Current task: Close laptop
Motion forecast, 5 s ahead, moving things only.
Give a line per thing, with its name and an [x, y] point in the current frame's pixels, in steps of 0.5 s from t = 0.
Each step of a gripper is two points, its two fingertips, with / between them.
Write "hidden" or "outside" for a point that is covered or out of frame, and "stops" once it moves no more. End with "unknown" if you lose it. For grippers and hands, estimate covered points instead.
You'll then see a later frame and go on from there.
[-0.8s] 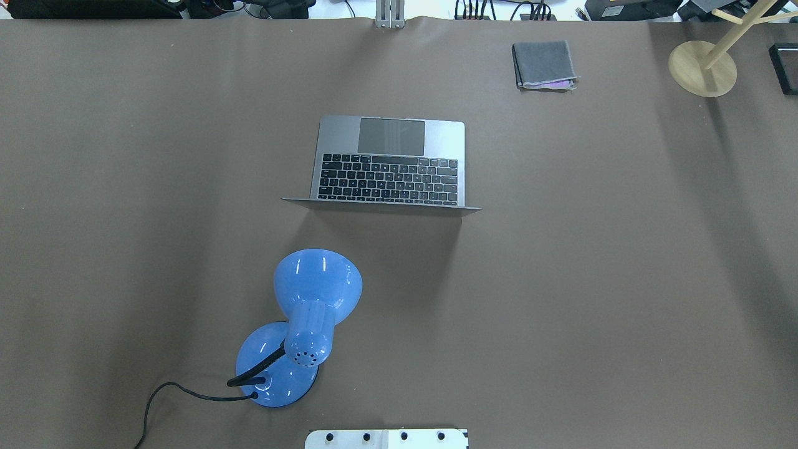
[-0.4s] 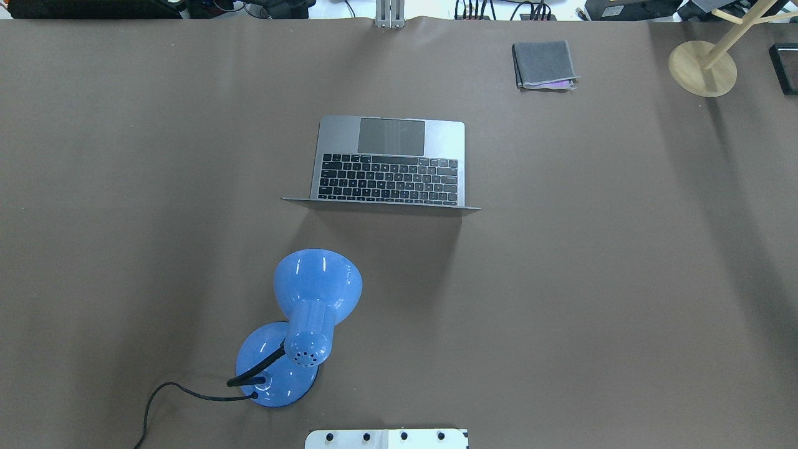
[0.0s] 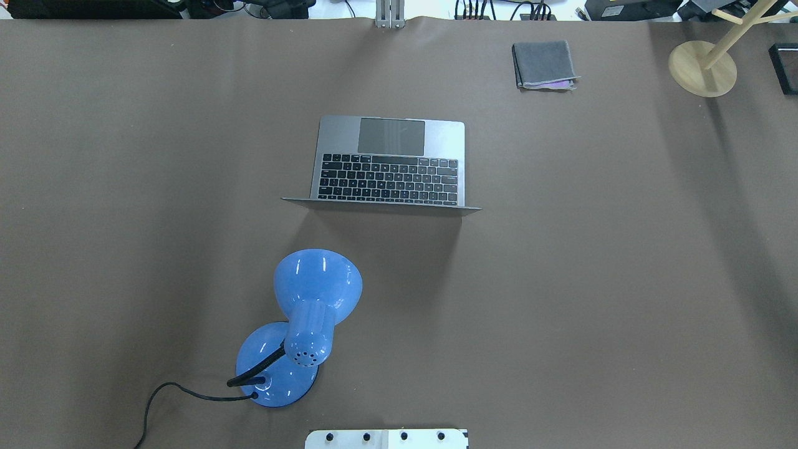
robot's left gripper: outside outside outside outside outside outside outside outside [52, 175]/[98, 173] [182, 216]/[197, 213] [259, 239]/[259, 239]
robot's right gripper: outside outside outside outside outside outside outside [709, 184]/[762, 178] [579, 224]/[633, 224] [518, 267]/[525, 267] [488, 269]/[488, 269]

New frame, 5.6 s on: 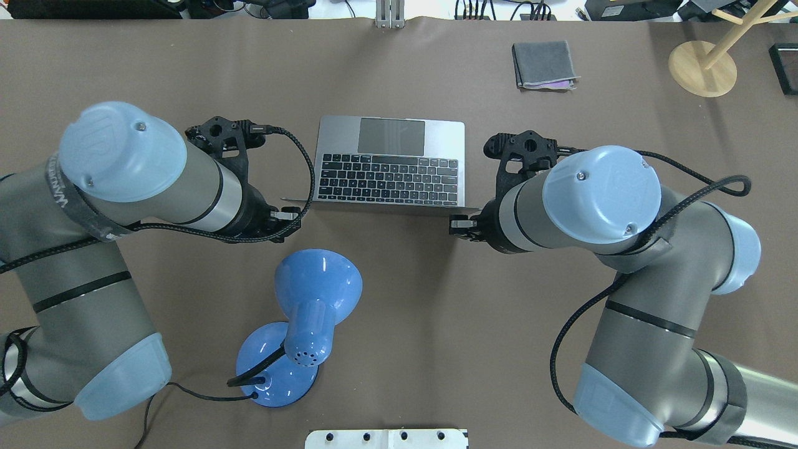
robot's left gripper: [281, 236]/[281, 236] [288, 232]/[288, 232] [293, 215]/[293, 215] [299, 179]/[299, 179] [311, 135]/[311, 135] [323, 113]/[323, 113] [321, 114]/[321, 114] [319, 113]/[319, 113] [235, 90]/[235, 90] outside outside
robot's right gripper: [473, 234]/[473, 234] [474, 219]/[474, 219] [469, 195]/[469, 195] [467, 162]/[467, 162] [456, 130]/[456, 130] [454, 110]/[454, 110] [454, 118]/[454, 118] [458, 111]/[458, 111] [546, 80]/[546, 80] [751, 121]/[751, 121] outside

